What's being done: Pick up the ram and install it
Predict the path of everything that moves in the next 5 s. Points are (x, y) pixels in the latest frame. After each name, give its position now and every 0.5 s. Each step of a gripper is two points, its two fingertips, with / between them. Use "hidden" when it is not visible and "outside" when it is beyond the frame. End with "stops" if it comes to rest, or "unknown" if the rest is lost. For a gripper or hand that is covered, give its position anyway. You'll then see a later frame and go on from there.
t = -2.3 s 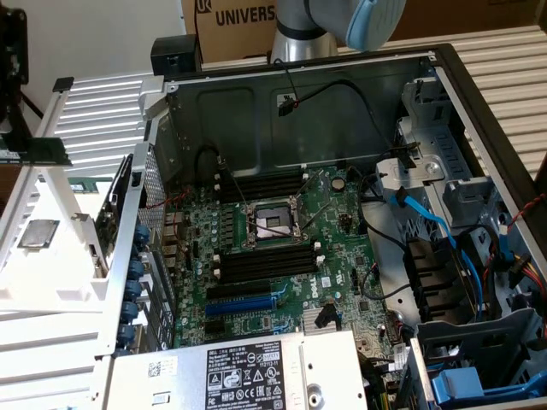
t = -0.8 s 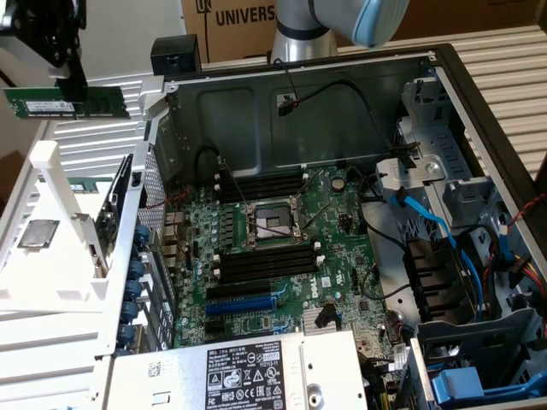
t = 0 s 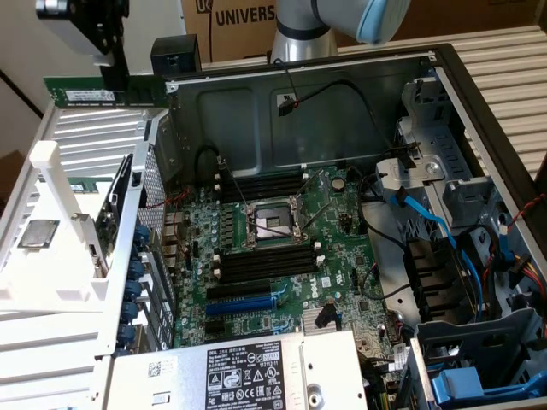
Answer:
green RAM stick: (107, 91) (132, 89) (151, 87) (173, 88) (197, 91) (210, 97) (223, 104) (236, 111) (252, 124) (253, 129) (255, 134)
black robot gripper: (115, 91)/(118, 85) (141, 87)/(143, 81) (161, 85)/(162, 79) (184, 86)/(185, 80) (210, 88)/(211, 82) (224, 95)/(224, 89) (237, 103)/(237, 96) (250, 110)/(250, 103) (267, 123)/(266, 116) (268, 127)/(267, 120) (269, 133)/(269, 126)

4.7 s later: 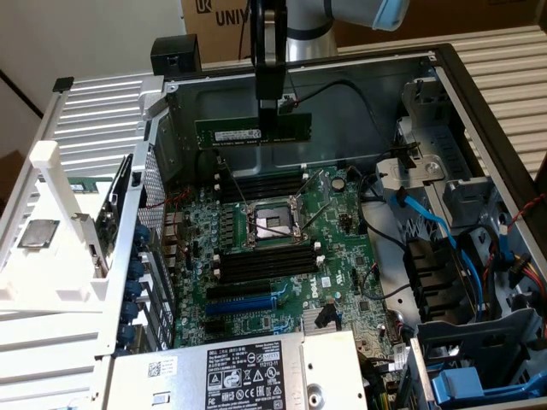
green RAM stick: (254, 131) (255, 137) (257, 145) (260, 158) (263, 172) (266, 187) (270, 201) (271, 206) (272, 210) stops
black robot gripper: (268, 129)/(268, 122) (269, 135)/(269, 128) (271, 143)/(271, 136) (274, 156)/(274, 149) (277, 169)/(277, 163) (281, 185)/(280, 178) (284, 199)/(283, 192) (285, 205)/(284, 198) (285, 209)/(284, 202) (282, 209)/(281, 202) (281, 212)/(280, 205)

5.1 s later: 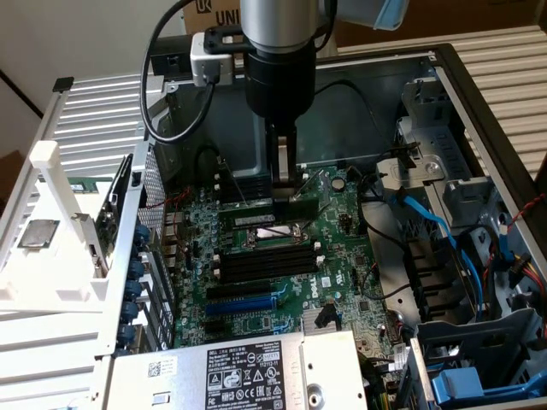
green RAM stick: (269, 214) (270, 222) (270, 230) (270, 231) (270, 231) (270, 231) (270, 232) (269, 234) (268, 237) (268, 239) (268, 242)
black robot gripper: (281, 214)/(280, 207) (282, 221)/(281, 215) (282, 228)/(281, 221) (283, 230)/(282, 223) (283, 230)/(282, 223) (283, 230)/(282, 223) (283, 230)/(282, 224) (282, 233)/(281, 226) (280, 236)/(279, 229) (280, 238)/(279, 231) (279, 241)/(279, 234)

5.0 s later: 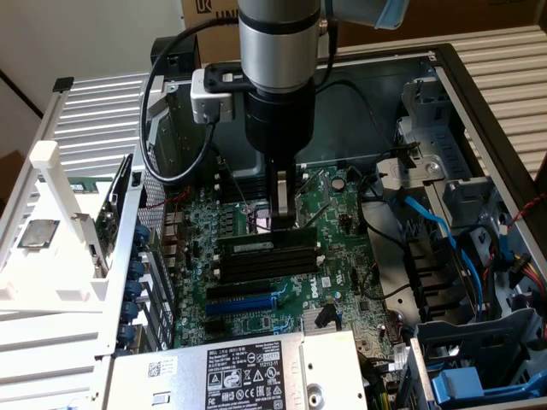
green RAM stick: (268, 242) (267, 243) (267, 242) (268, 244) (268, 246) (267, 248) (267, 250) stops
black robot gripper: (279, 241)/(279, 234) (279, 242)/(278, 235) (279, 242)/(278, 235) (280, 244)/(279, 237) (280, 246)/(279, 239) (280, 248)/(279, 241) stops

